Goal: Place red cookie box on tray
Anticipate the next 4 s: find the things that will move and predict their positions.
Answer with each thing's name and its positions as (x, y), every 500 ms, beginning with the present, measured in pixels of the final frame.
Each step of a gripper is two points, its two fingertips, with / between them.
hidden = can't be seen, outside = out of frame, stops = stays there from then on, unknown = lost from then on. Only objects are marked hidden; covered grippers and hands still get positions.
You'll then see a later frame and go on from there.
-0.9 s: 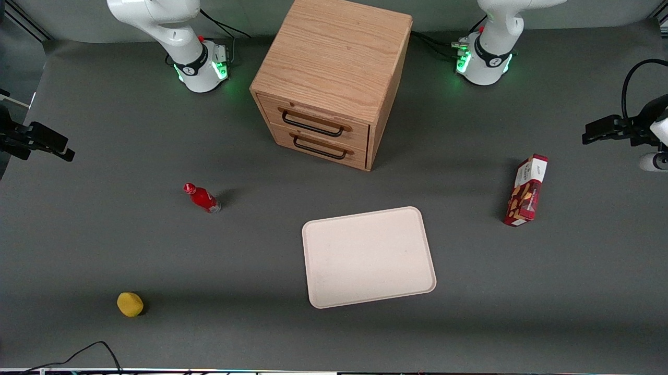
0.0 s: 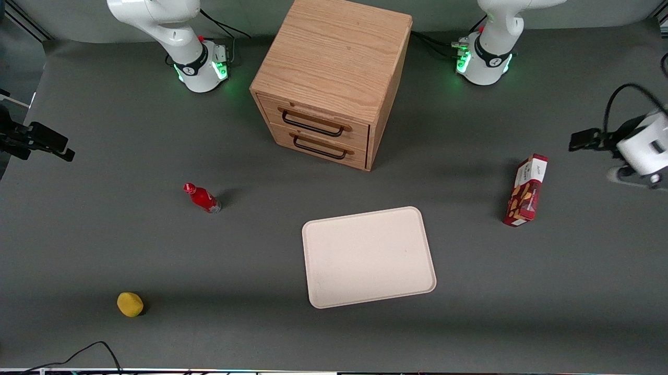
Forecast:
red cookie box: (526, 191) (526, 191) (526, 191) (540, 187) (530, 161) (449, 202) (422, 236) (421, 241) (421, 242)
right gripper: (570, 149)/(573, 135) (547, 166)/(551, 153) (525, 182)/(529, 171) (535, 187)/(539, 175) (525, 164)/(526, 151) (442, 206)/(446, 196) (412, 239)/(417, 229) (416, 236)/(420, 227) (501, 180)/(501, 169)

